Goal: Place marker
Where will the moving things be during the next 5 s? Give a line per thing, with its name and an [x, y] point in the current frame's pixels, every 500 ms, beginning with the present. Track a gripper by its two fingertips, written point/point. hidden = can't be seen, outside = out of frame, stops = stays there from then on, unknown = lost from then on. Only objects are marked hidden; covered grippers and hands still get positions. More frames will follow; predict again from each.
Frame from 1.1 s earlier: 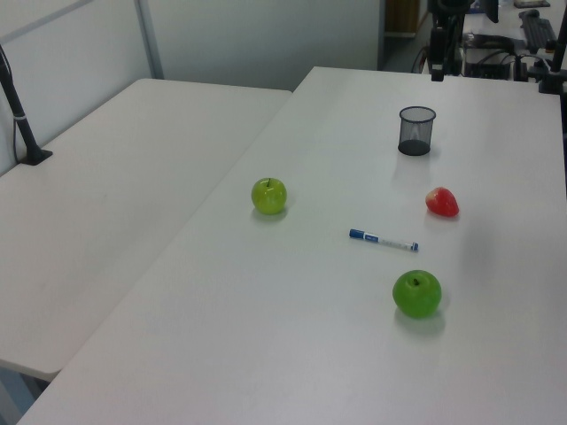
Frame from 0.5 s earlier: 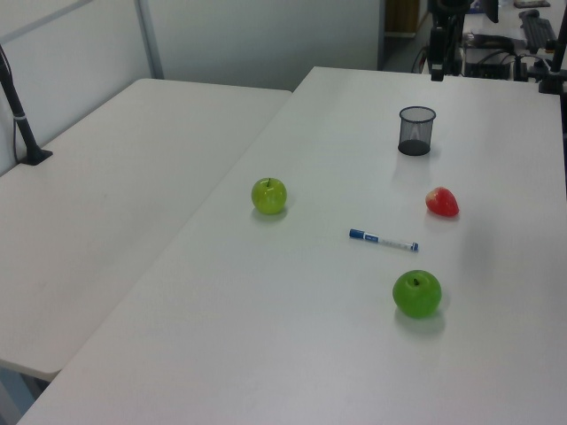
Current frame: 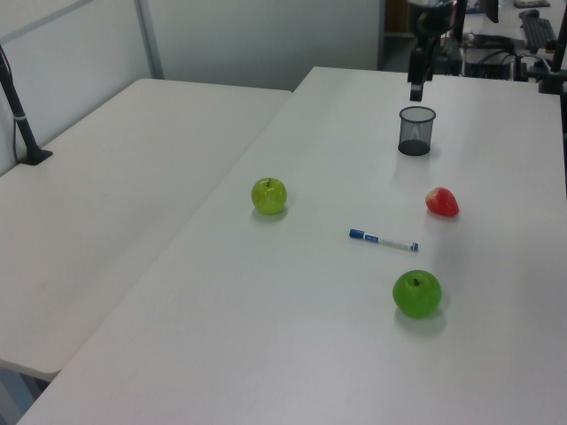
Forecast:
blue and white marker: [384, 240] [384, 240] [384, 240] [384, 240] [384, 240] [384, 240] [383, 241] [383, 241] [382, 232] [389, 180] [406, 140]
gripper: [424, 83]/[414, 102] [391, 142]/[377, 163] [375, 186]/[361, 209] [374, 207]/[363, 232] [369, 219]/[359, 243] [366, 227]/[358, 243] [364, 233]/[360, 241] [363, 235]/[360, 239] [361, 229]/[359, 233] [368, 176]/[365, 181] [382, 136]/[379, 140]

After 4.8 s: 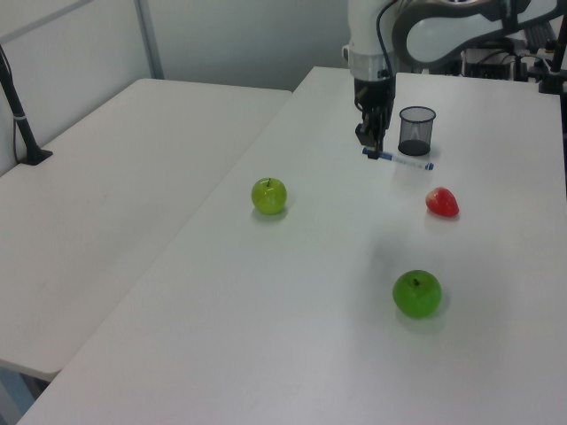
blue and white marker: [398, 158] [416, 114] [431, 89] [420, 82] [405, 89] [403, 102] [404, 107] [411, 124] stops
gripper: [376, 154]/[373, 158] [396, 108]/[393, 111] [416, 82]/[413, 85] [403, 73]/[400, 76] [390, 76]/[386, 79] [390, 92]/[386, 95] [391, 95]/[386, 99] [397, 88]/[381, 102] [392, 88]/[376, 103] [379, 93]/[364, 110] [414, 92]/[406, 115]

